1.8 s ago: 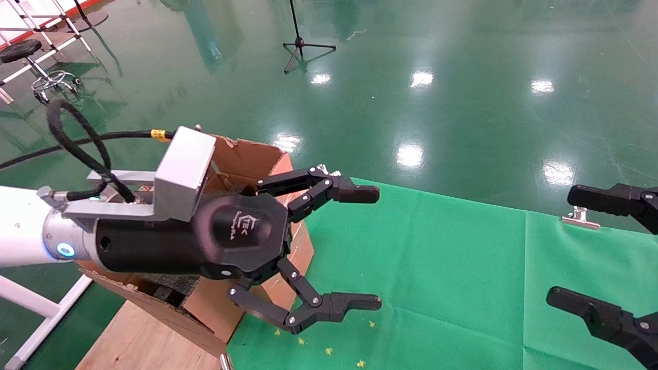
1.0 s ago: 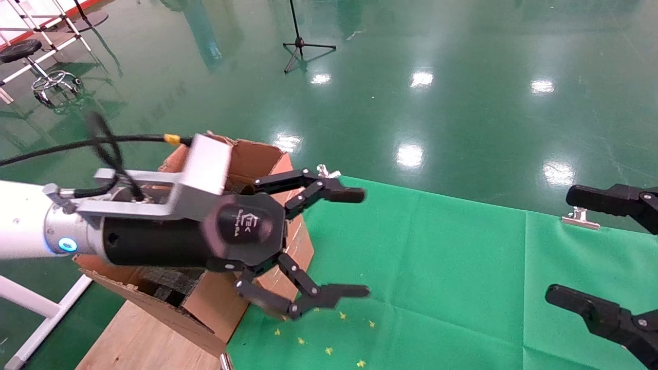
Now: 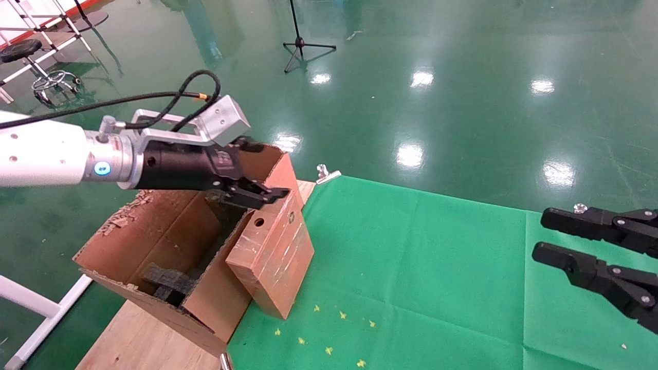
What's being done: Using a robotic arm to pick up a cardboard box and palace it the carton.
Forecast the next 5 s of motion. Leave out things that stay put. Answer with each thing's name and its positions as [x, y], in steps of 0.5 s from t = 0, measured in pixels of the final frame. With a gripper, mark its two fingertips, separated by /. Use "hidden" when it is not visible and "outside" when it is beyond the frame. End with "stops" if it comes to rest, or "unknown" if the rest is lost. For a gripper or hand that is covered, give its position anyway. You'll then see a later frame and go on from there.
small taped cardboard box: [270, 244] [270, 244] [270, 244] [270, 244] [270, 244] [273, 234] [275, 193] [217, 99] [187, 153] [156, 207] [145, 212]
large open carton: [195, 245] [195, 245] [195, 245] [195, 245] [195, 245] [195, 245] [195, 245] [195, 245] [194, 245] [193, 245] [182, 240]
robot's left gripper: [309, 218]/[295, 176] [286, 213]/[260, 186] [302, 229]/[272, 206] [306, 234]/[276, 212] [305, 234]/[278, 213] [302, 229]/[284, 215] [300, 168]/[289, 158] [209, 105]/[199, 93] [176, 179]/[169, 168] [170, 187]/[162, 179] [169, 180]/[161, 173]

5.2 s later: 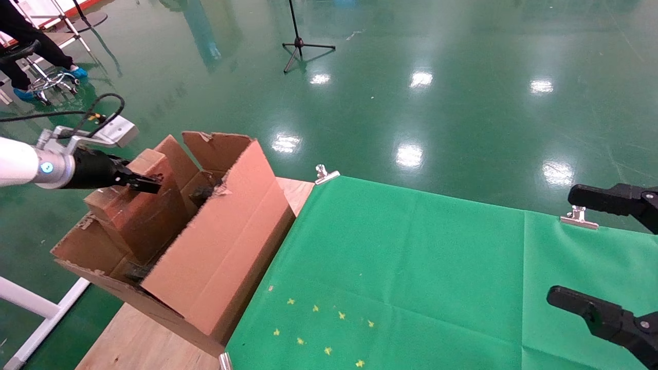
small taped cardboard box: [142, 210] [171, 220] [173, 218] [175, 235] [178, 241] [181, 241] [193, 250] [200, 257] stops
large open carton: [176, 238] [194, 245] stops
robot's left gripper: [175, 183]/[167, 177] [199, 189]/[191, 183] [199, 187]/[191, 181] [199, 213]/[192, 207] [203, 228]/[196, 223] [205, 230]/[195, 223] [218, 172]/[199, 157] [228, 147]/[204, 122] [263, 142]/[239, 113] [304, 151]/[283, 114] [348, 184]/[332, 133]

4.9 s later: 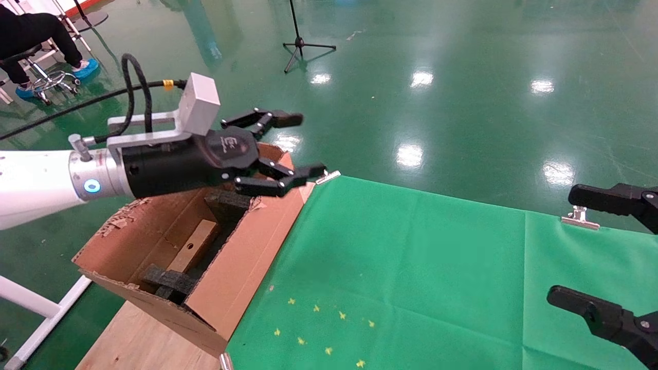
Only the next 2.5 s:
robot's left gripper: [339, 174]/[321, 127] [387, 258]/[378, 180] outside/[415, 251] [410, 361]/[412, 242] [409, 354]/[410, 238] [409, 352]/[410, 237]

